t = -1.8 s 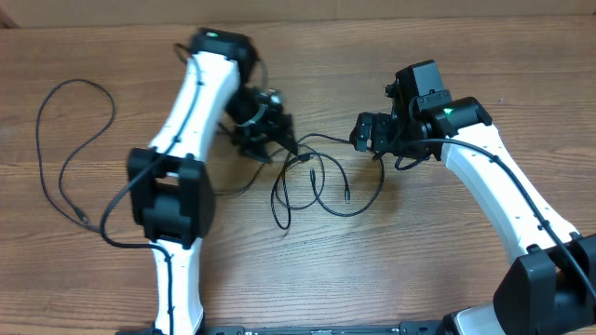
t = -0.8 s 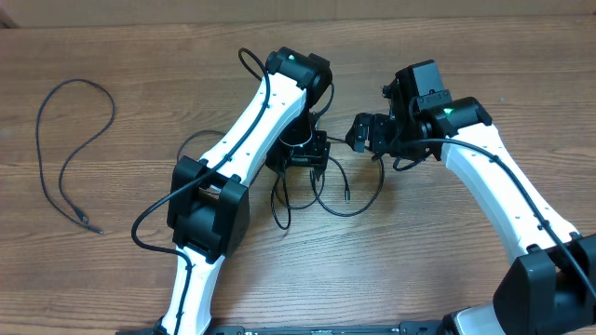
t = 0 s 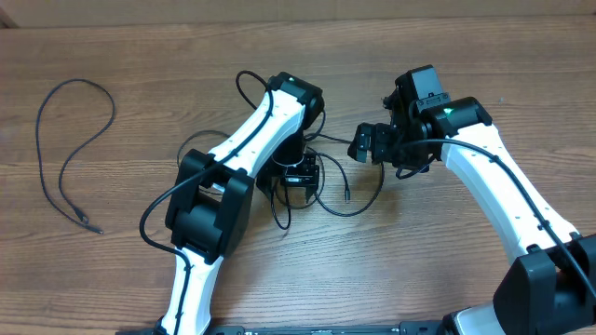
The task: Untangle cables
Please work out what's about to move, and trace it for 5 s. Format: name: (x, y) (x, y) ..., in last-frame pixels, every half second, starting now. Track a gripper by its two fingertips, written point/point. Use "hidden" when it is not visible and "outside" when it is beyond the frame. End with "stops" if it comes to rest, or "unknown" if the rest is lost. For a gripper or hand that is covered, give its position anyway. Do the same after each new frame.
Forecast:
robot's left gripper: (272, 200)/(306, 201) (289, 197)/(289, 197) (267, 178)/(282, 177) (260, 190)/(291, 192) (261, 201)/(291, 202) (270, 195)/(296, 195) (268, 189)/(305, 189) (274, 185)/(306, 184) (276, 176)/(309, 175) (269, 182)/(303, 181) (270, 182)/(285, 182)
robot's right gripper: (351, 154)/(392, 162) (346, 143)/(380, 151) (346, 146)/(381, 155) (346, 150)/(386, 160) (346, 160)/(384, 170) (344, 166)/(381, 175) (348, 167)/(385, 175) (351, 166)/(389, 174) stops

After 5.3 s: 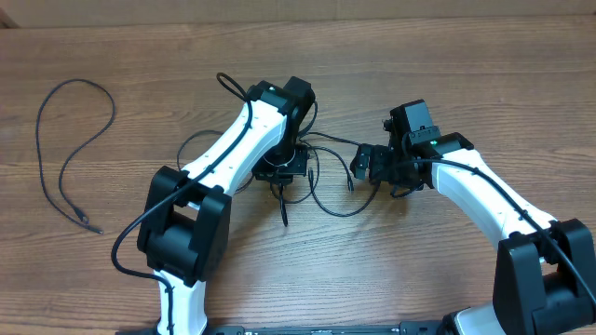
long black cable: (319, 175) (304, 158) (288, 149) (268, 157) (279, 204) (294, 221) (297, 227) (300, 233) stops
black cable with white tag: (255, 167) (250, 156) stops
robot's left gripper: (283, 184)/(284, 184) (275, 134)/(275, 134) (257, 106)/(258, 106) (223, 120)/(224, 120) (263, 182)/(263, 182) (298, 213)/(299, 213) (286, 227)/(326, 244) (303, 217)/(311, 220) (303, 220)/(322, 227) (312, 216)/(333, 222) (308, 228)/(322, 232)
robot's right gripper: (353, 168)/(392, 177) (353, 169)/(381, 176) (349, 168)/(380, 175) (346, 174)/(384, 183) (372, 164)/(411, 179) (382, 162)/(420, 179) stops

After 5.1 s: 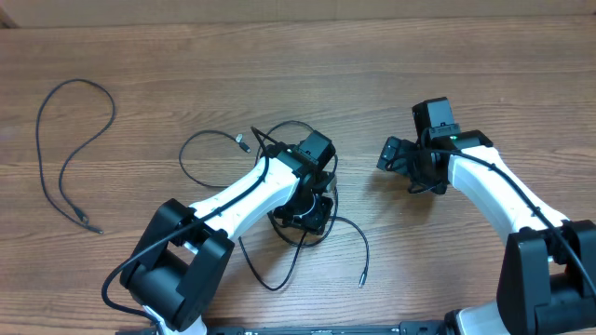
long black cable: (301, 234) (302, 234) (306, 224) (310, 210) (309, 195) (306, 187) (307, 187) (308, 186) (307, 185) (319, 154) (299, 185)
robot's left gripper: (308, 229)/(322, 232) (311, 234)/(316, 235) (328, 213)/(329, 213) (323, 195)/(324, 195) (321, 172)/(321, 172) (314, 154)/(324, 152) (309, 184)/(351, 176) (328, 190)/(351, 186) (338, 192)/(338, 192) (341, 146)/(341, 146) (309, 174)/(309, 174)

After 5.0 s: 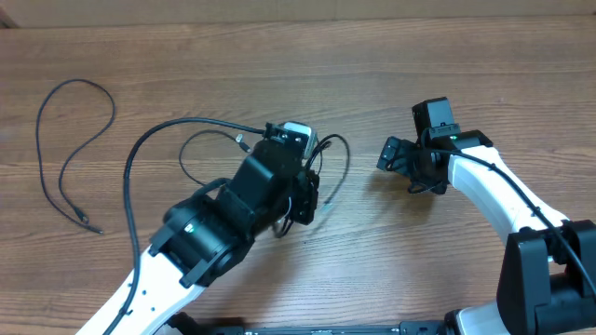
long black cable: (299, 185) (301, 186) (299, 188) (296, 185) (262, 174) (221, 165) (194, 171) (158, 179) (162, 181) (169, 187) (172, 190)
robot's left gripper: (309, 174)/(309, 174) (310, 177)/(310, 177) (308, 179)/(308, 179) (305, 176)/(305, 176) (272, 156)/(273, 156) (221, 150)/(221, 150) (191, 160)/(191, 160) (161, 157)/(161, 157) (164, 157)/(165, 157) (176, 161)/(176, 161) (181, 163)/(181, 163)

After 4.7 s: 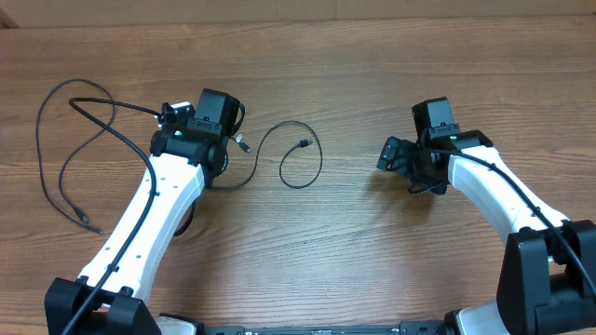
long black cable: (172, 190) (172, 190) (142, 172) (112, 154) (47, 148) (41, 162) (43, 175) (44, 179) (46, 181) stops
robot's left gripper: (181, 163)/(181, 163) (183, 163)/(183, 163) (181, 156)/(182, 156) (99, 124)/(99, 123) outside (24, 126)/(24, 126) (28, 150)/(28, 149) (36, 161)/(63, 124) (58, 165)/(87, 129) (95, 165)/(123, 132) (152, 166)/(186, 140)

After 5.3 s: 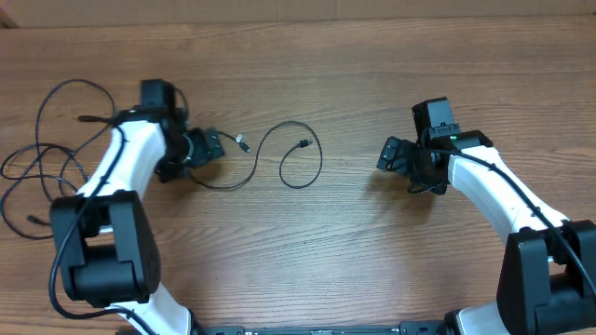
black cable with white tag: (254, 156) (254, 156) (254, 156) (254, 156) (254, 156) (254, 156) (255, 158) (256, 161) (259, 164) (261, 167) (262, 170)
robot's left gripper: (186, 173)/(224, 156) (229, 181)/(266, 178) (236, 182)/(276, 183) (235, 178)/(274, 185) (235, 175)/(274, 183) (234, 181)/(273, 189) (233, 183)/(272, 191) (231, 194)/(270, 201) (242, 199)/(278, 204) (261, 207)/(279, 210) (259, 180)/(295, 187)

